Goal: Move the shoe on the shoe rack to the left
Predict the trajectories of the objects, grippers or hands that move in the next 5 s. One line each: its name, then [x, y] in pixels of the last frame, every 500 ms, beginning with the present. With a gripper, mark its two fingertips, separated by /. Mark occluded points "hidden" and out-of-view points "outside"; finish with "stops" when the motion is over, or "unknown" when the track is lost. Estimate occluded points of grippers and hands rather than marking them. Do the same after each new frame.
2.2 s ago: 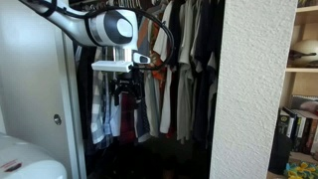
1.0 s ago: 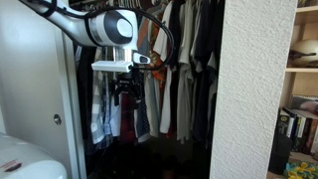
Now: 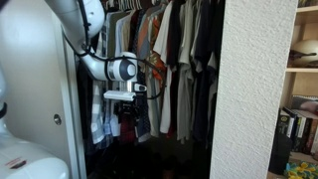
gripper: [136, 125]/[121, 123] [138, 139]/[124, 136] [139, 142]/[125, 139] [139, 153]/[126, 149] [138, 162]/[125, 158] [139, 168]/[127, 163] [137, 172]/[130, 169] [137, 171]/[135, 171] [136, 171]/[136, 171] [134, 168]/[133, 168] [125, 160]/[124, 160]

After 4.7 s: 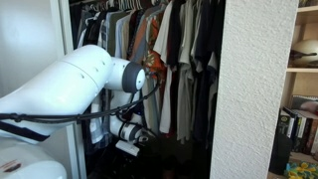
gripper: [130, 164]/[129, 163] [120, 160]/[120, 160] [114, 162]/[113, 162] [111, 159]/[110, 159] [111, 160]/[110, 160] [105, 164]/[104, 164] [104, 164]/[104, 163] [107, 161]/[107, 161] [111, 160]/[107, 156] [116, 162]/[107, 155] [122, 164]/[110, 159]

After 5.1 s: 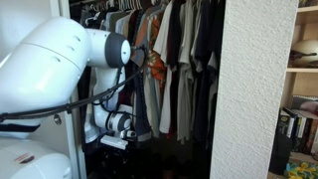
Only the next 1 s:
gripper: [123, 166]/[109, 161] [127, 171]/[109, 171] [131, 154]/[113, 152]

